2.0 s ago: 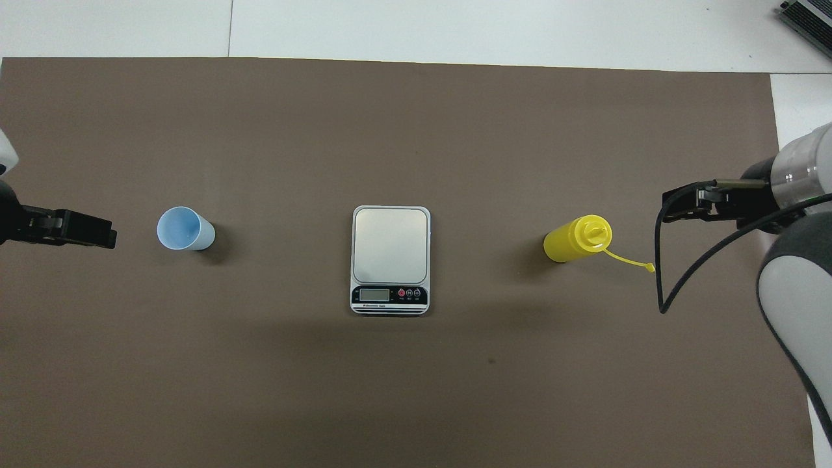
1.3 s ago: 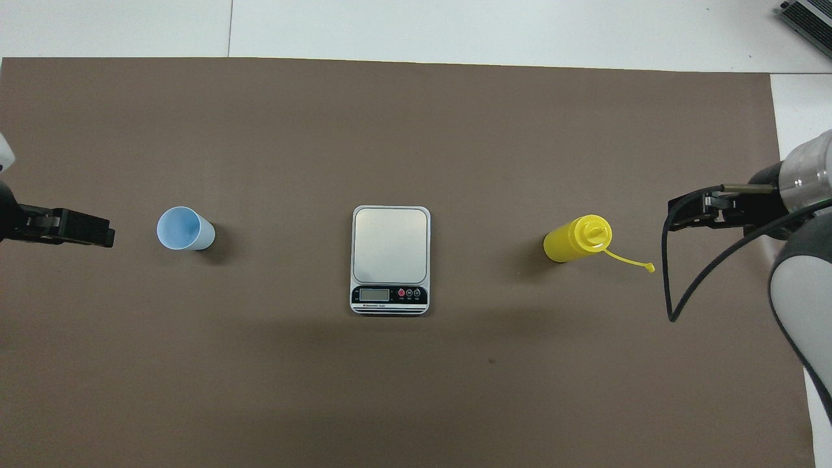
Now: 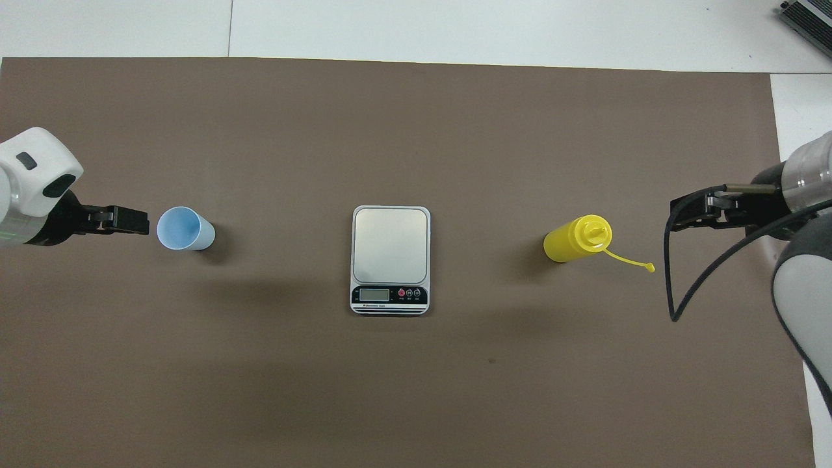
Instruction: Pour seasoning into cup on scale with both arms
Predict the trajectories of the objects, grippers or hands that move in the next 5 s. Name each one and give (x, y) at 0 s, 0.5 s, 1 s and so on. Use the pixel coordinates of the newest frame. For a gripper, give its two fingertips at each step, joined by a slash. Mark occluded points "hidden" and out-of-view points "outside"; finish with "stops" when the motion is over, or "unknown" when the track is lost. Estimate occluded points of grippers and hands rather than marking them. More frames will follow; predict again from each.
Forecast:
blue cup: (186, 229) (186, 229) (186, 229) (186, 229) (186, 229) (188, 227) (213, 202) (314, 211) (373, 230) (393, 234) (396, 237)
robot's left gripper: (140, 225)/(81, 226) (171, 227)/(119, 230) (165, 229)/(114, 234) (173, 221)/(125, 230) (175, 232)/(155, 237) (172, 231)/(170, 231) (192, 205)/(190, 206) (298, 216)/(296, 217) (357, 235)/(355, 236) (373, 236)/(371, 237) (377, 238)/(375, 239)

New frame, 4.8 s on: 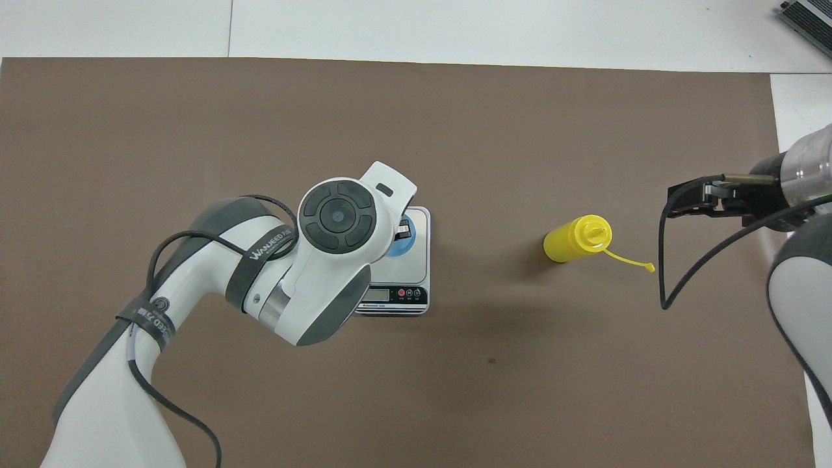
yellow squeeze bottle: (576, 239) (576, 239) (576, 239) (576, 239) (576, 239) (576, 239) (576, 239) (576, 239) (575, 239) (577, 230) (544, 208)
robot's left gripper: (373, 236)/(371, 236) (382, 244)/(380, 245) (387, 244)/(375, 247) (352, 201)/(299, 212) (242, 177)/(180, 183) (170, 199)/(103, 195) (144, 214)/(77, 206) (101, 216)/(31, 210) (85, 210)/(10, 207) (84, 215)/(10, 214) (97, 220)/(23, 217)
robot's right gripper: (744, 217)/(674, 209) (742, 220)/(672, 212) (739, 221)/(668, 213) (741, 221)/(670, 211) (724, 216)/(666, 185) (701, 206)/(660, 168) (653, 216)/(626, 173) (618, 233)/(601, 187) (594, 258)/(576, 214) (563, 255)/(550, 225) (546, 218)/(538, 185)

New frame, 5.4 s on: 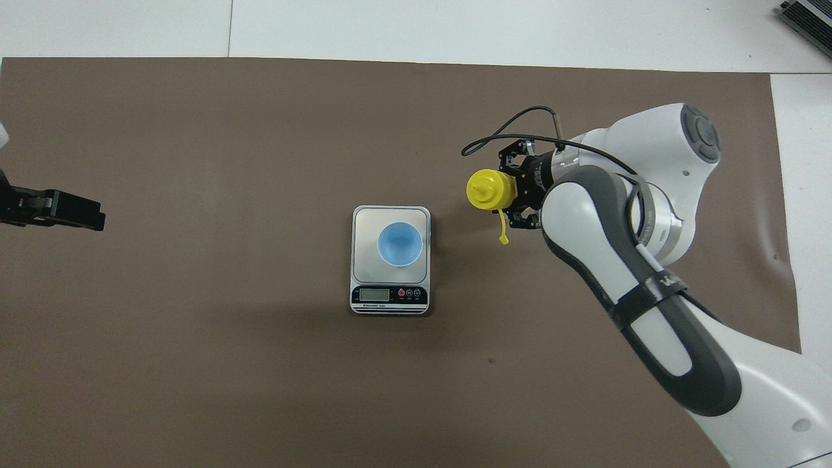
yellow squeeze bottle: (491, 190) (464, 187) (467, 173) (470, 163) (461, 161) (450, 165) (450, 162) (471, 150) (482, 158) (490, 171) (529, 178)
robot's right gripper: (497, 209)/(492, 180) (476, 199)/(467, 169) (478, 186)/(460, 162) (483, 170)/(459, 149) (476, 161)/(448, 144) (453, 172)/(424, 157) (458, 163)/(429, 148) (477, 158)/(455, 135) (491, 171)/(481, 141) (487, 193)/(488, 162) (525, 198)/(529, 168)

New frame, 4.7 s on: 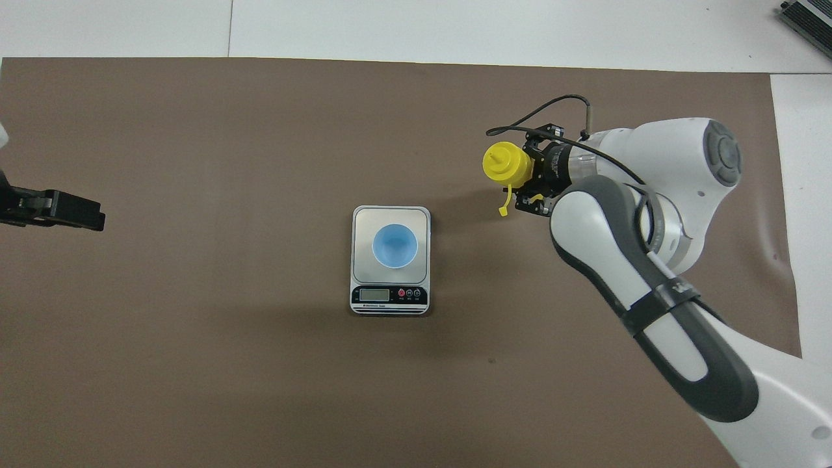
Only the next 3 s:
yellow squeeze bottle: (510, 165) (544, 191) (540, 228) (546, 234) stops
robot's right gripper: (508, 189)/(513, 159) (530, 218)/(532, 188) (536, 247)/(538, 203) (562, 251)/(560, 201) (622, 246)/(593, 203) (676, 240)/(624, 221) (720, 219)/(659, 206)

